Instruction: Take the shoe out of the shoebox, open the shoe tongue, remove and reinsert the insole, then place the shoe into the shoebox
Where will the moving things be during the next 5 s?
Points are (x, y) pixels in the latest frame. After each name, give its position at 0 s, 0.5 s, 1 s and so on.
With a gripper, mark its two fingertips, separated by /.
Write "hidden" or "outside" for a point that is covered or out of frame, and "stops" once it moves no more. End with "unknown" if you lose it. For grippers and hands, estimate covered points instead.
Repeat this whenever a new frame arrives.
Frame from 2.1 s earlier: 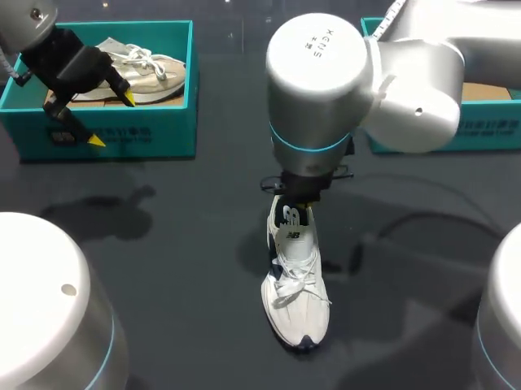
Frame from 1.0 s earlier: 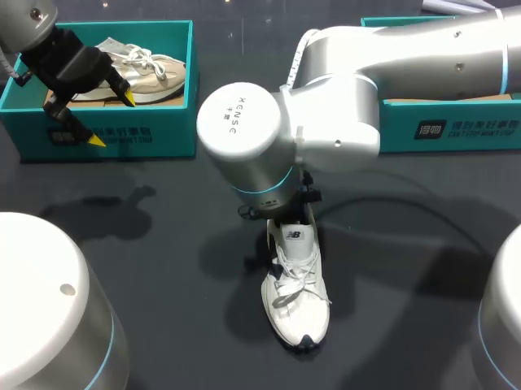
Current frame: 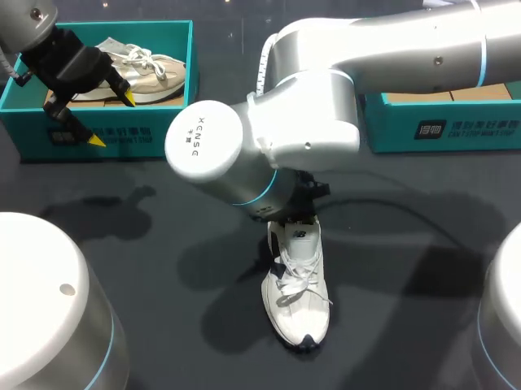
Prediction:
robot's right gripper: (308, 217)/(308, 217) (304, 228)/(304, 228) (309, 224)/(309, 224) (302, 233)/(302, 233) (297, 221)/(297, 221) (297, 228)/(297, 228) (290, 230)/(290, 230) (296, 237)/(296, 237) (300, 223)/(300, 223) (298, 223)/(305, 223) (288, 231)/(307, 229)

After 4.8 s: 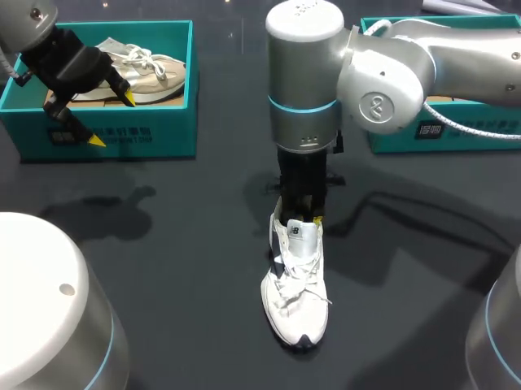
robot's right gripper: (295, 229)/(308, 227) (278, 234)/(305, 230) (269, 235)/(314, 229) (271, 233)/(317, 227) (273, 232)/(320, 227) (282, 235)/(321, 231) (283, 249)/(327, 246) (293, 269)/(320, 267) (297, 266)/(313, 265) (285, 251)/(298, 250) (294, 246)/(305, 245)

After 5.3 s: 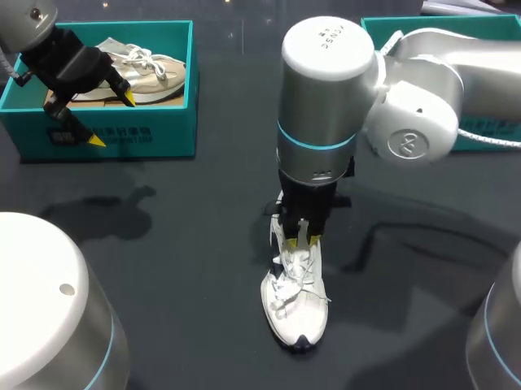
robot's right gripper: (293, 244)/(305, 243) (291, 236)/(301, 234) (287, 219)/(312, 206) (289, 220)/(315, 187) (291, 214)/(309, 175) (283, 206)/(295, 165) (283, 206)/(292, 168) (291, 210)/(296, 173) (291, 212)/(295, 183) (292, 215)/(295, 193) (292, 211)/(293, 206)

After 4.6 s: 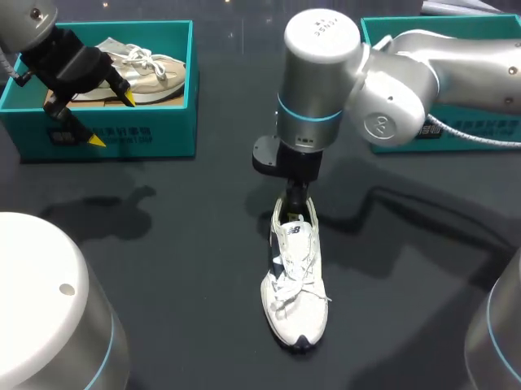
white and navy sneaker: (295, 272) (293, 271) (305, 251) (324, 235) (361, 193) (377, 171) (420, 116) (447, 86) (468, 66) (487, 47) (498, 37)
robot's right gripper: (292, 216)/(295, 195) (292, 210)/(293, 205) (309, 176)/(310, 171) (317, 168)/(318, 163) (362, 121)/(363, 115) (375, 99)/(375, 93) (409, 45)/(409, 39) (419, 32)/(419, 27) (459, 10)/(459, 4) (464, 0)/outside outside

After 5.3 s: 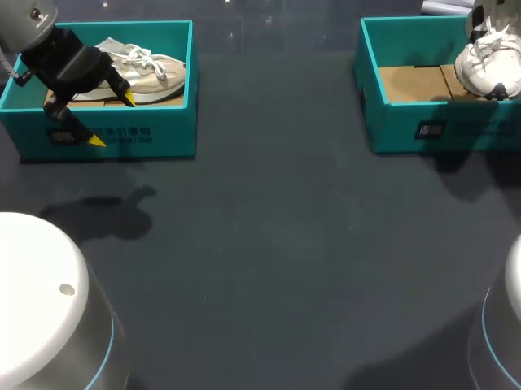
white and navy sneaker: (497, 36) (487, 38) (476, 34) (468, 30) (466, 35) (460, 49) (458, 54) (457, 68) (457, 82) (457, 86) (454, 90)

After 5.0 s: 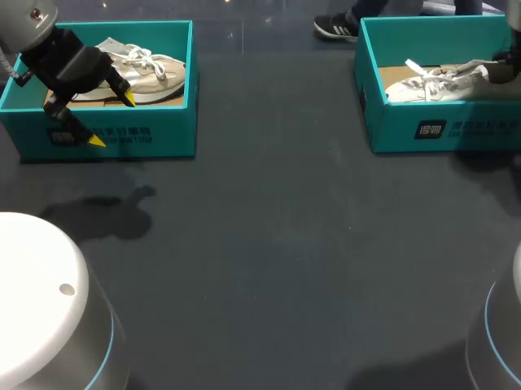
white and navy sneaker: (454, 90) (453, 99) (452, 101) stops
robot's right gripper: outside (517, 94)/outside (513, 98)/(519, 97) (510, 102)/(516, 101) (509, 103)/(516, 102) (505, 104)/(518, 102) (500, 101)/(519, 99) (491, 89)/outside (491, 71)/outside (494, 57)/outside (497, 56)/outside

